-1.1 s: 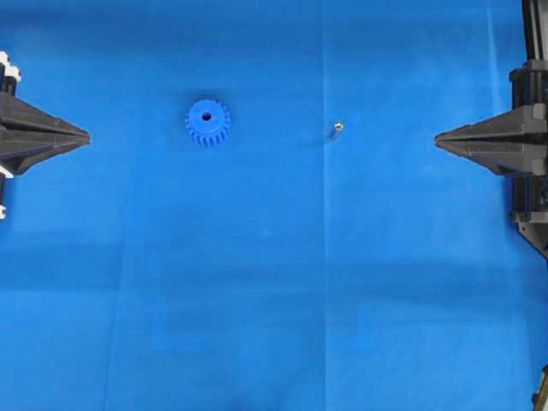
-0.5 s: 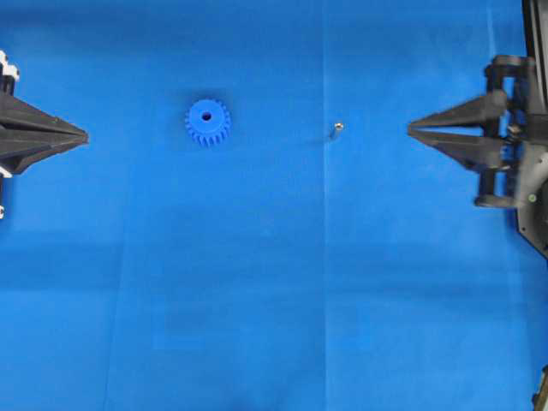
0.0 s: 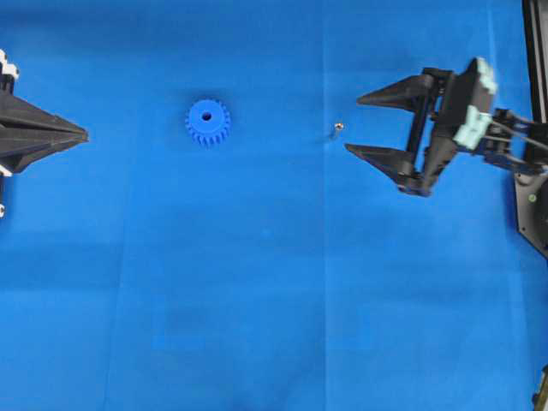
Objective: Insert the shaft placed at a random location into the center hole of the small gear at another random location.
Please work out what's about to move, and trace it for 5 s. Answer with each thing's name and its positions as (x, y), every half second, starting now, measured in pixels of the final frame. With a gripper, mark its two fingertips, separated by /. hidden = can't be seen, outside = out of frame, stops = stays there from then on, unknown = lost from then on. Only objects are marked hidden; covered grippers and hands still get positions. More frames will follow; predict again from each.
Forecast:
small metal shaft: (337, 130) (337, 130) (337, 130) (337, 127) (339, 122) (332, 119) (274, 111) (219, 102) (208, 101) (208, 105) (206, 100)
robot's right gripper: (350, 146)/(365, 100) (326, 146)/(346, 108) (330, 137)/(344, 113) (335, 127)/(337, 123) (339, 119)/(341, 115) (336, 117)/(338, 113) (266, 109)/(268, 104) (206, 95)/(208, 90) (200, 98)/(202, 93) (202, 103)/(204, 98) (197, 88)/(199, 83)

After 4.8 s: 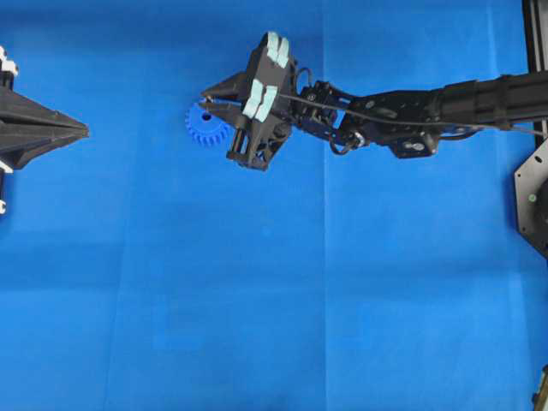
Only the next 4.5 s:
small metal shaft: (207, 104) (204, 93) (196, 103) (195, 97) (199, 103) (203, 109) (207, 114) stops
robot's right gripper: (201, 100)/(203, 95) (197, 89)/(199, 84) (190, 101)/(192, 97) (189, 94)/(191, 89) (190, 94)/(192, 89) (195, 108)/(197, 103) (199, 111)/(201, 107) (200, 116)/(204, 106) (190, 127)/(209, 84) (190, 120)/(210, 73)

